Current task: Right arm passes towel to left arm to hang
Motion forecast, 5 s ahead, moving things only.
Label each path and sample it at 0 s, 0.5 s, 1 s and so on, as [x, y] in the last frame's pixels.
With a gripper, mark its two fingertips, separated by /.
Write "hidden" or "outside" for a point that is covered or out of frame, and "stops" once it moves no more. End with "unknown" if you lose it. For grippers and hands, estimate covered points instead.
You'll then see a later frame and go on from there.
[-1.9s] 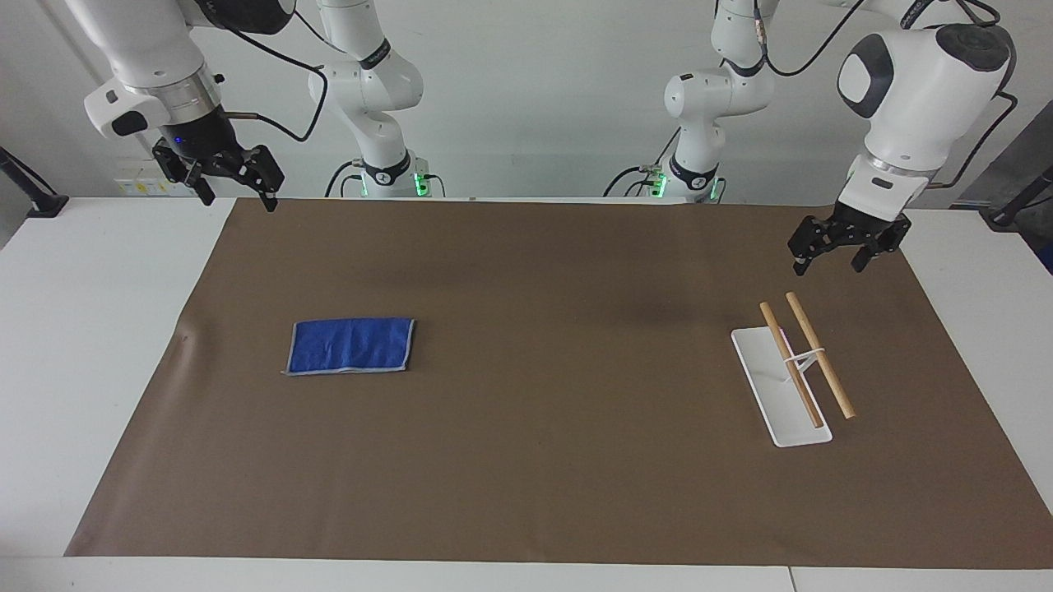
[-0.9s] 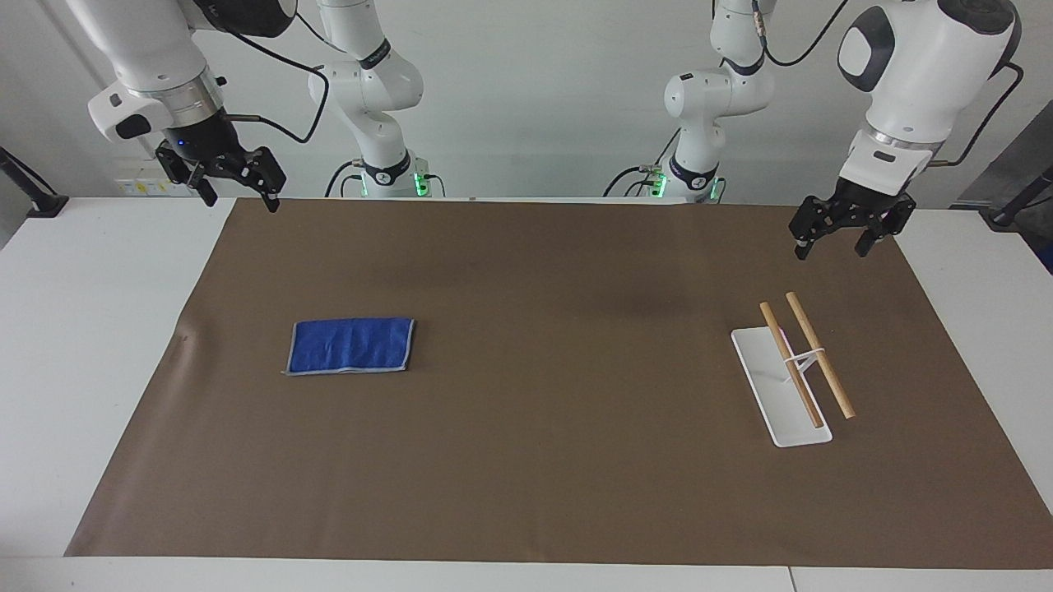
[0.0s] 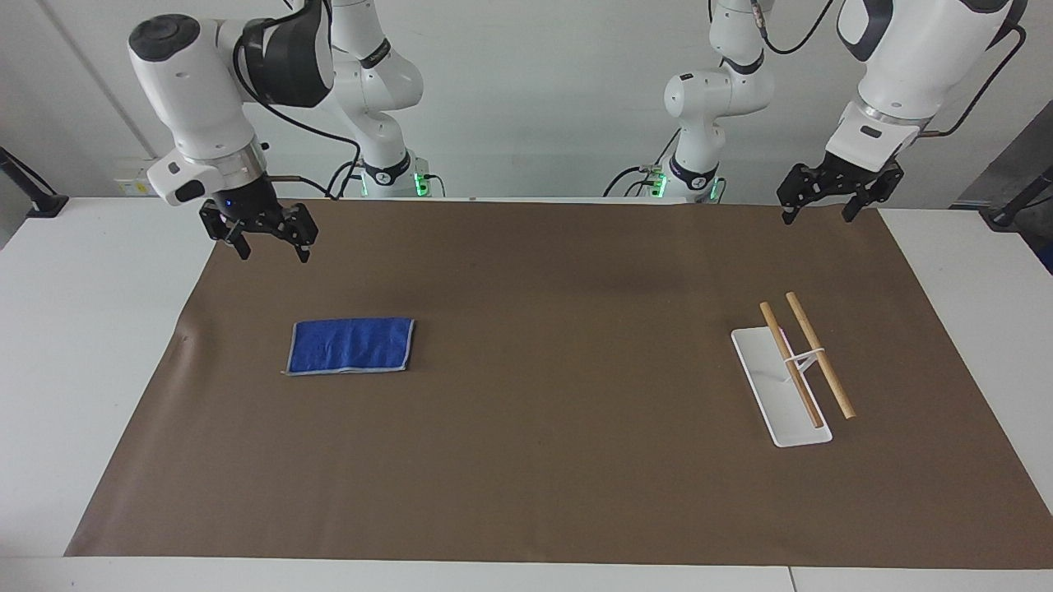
blue towel: [350, 345] [350, 345] [350, 345] [350, 345] [350, 345] [352, 346] [370, 348] [408, 341] [483, 324] [546, 312] [584, 305]
robot's left gripper: [789, 218]/[845, 215] [787, 216]/[842, 213] [783, 215]/[838, 212] [783, 214]/[838, 211] [790, 214]/[844, 210] [790, 214]/[844, 210] [790, 214]/[844, 210] [790, 214]/[844, 210] [790, 214]/[844, 210] [776, 214]/[831, 211] [751, 239]/[793, 225]
robot's right gripper: [258, 273]/[312, 275] [293, 325]/[340, 326] [307, 338]/[351, 339] [315, 338]/[357, 338] [322, 341]/[350, 341] [342, 342]/[348, 342] [345, 334]/[351, 334] [406, 322]/[411, 321] [480, 307]/[483, 307] [545, 300]/[546, 301] [573, 291]/[573, 293]

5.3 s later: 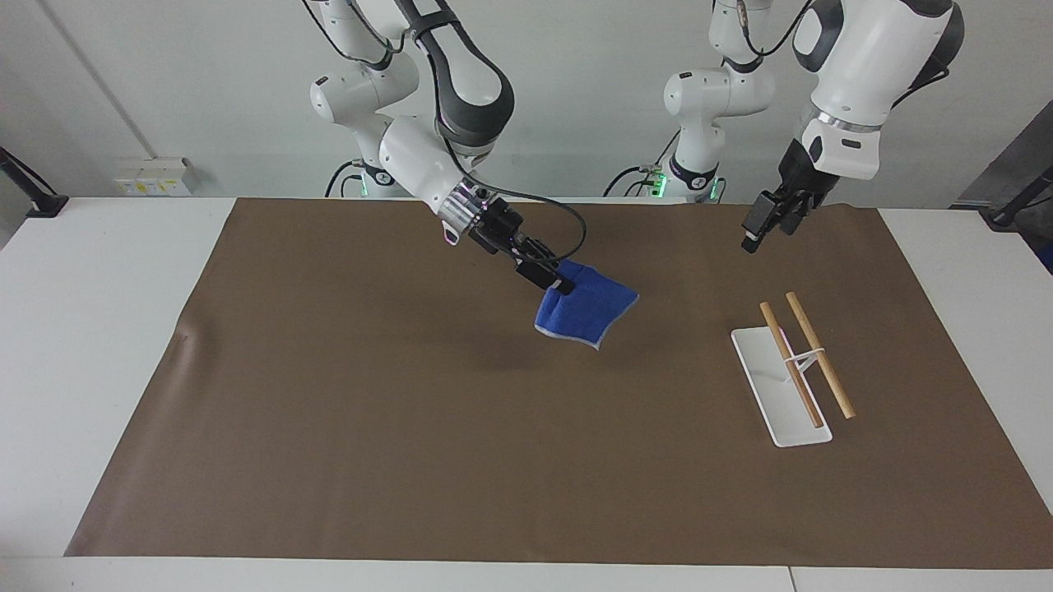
blue towel: [586, 304] [598, 296] [610, 289] [617, 286] [615, 288] [617, 294] [642, 311] [717, 335] [813, 346] [823, 362] [818, 370]
robot's left gripper: [743, 269]/[761, 247] [747, 293]/[734, 272] [692, 316]/[676, 293] [667, 321]/[653, 298] [652, 317]/[650, 314] [661, 319]/[661, 319] [704, 331]/[703, 330] [774, 341]/[774, 341] [886, 337]/[886, 336] [893, 360]/[893, 359] [889, 381]/[889, 381]
robot's right gripper: [578, 288]/[577, 290] [591, 280]/[591, 282] [596, 276]/[596, 278] [604, 270]/[603, 273] [605, 270]/[604, 273] [603, 271]/[602, 275] [559, 293]/[566, 293] [487, 331]/[515, 320] [450, 357]/[491, 342] [370, 373]/[419, 355] [294, 357]/[349, 339]

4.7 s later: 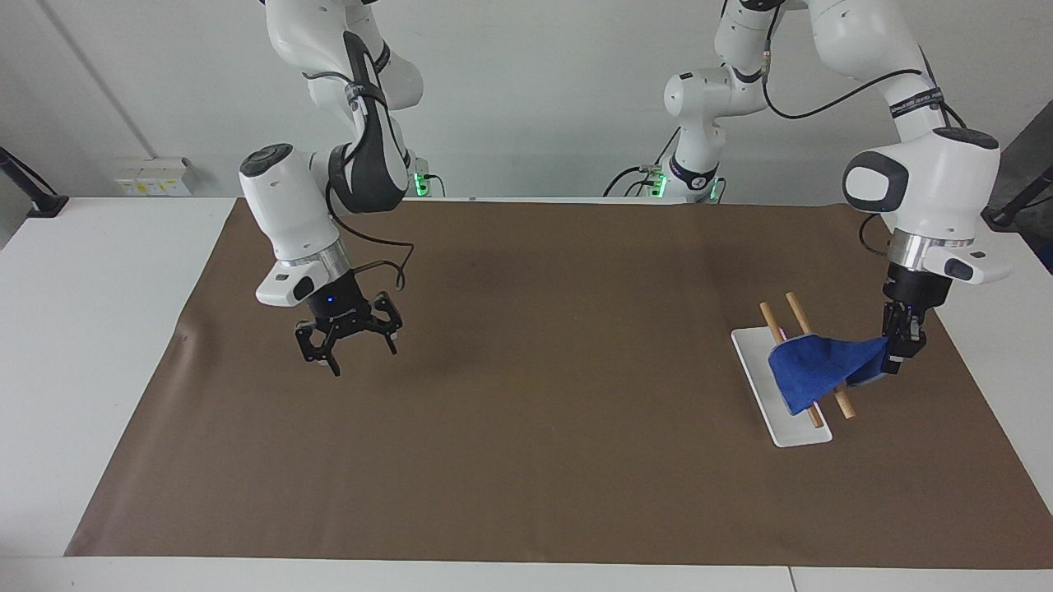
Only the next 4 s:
robot's left gripper: [892, 372]/[892, 371] [878, 391]/[877, 390] [865, 405]/[863, 399] [911, 414]/[897, 384] [901, 398]/[893, 362] [809, 333]/[831, 301] [818, 224]/[863, 210] [853, 227]/[907, 223] [878, 236]/[930, 230]
robot's right gripper: [341, 372]/[393, 353] [280, 340]/[339, 326] [258, 273]/[320, 273] [243, 238]/[299, 244] [246, 240]/[302, 245] [233, 235]/[292, 241] [217, 229]/[276, 235] stops

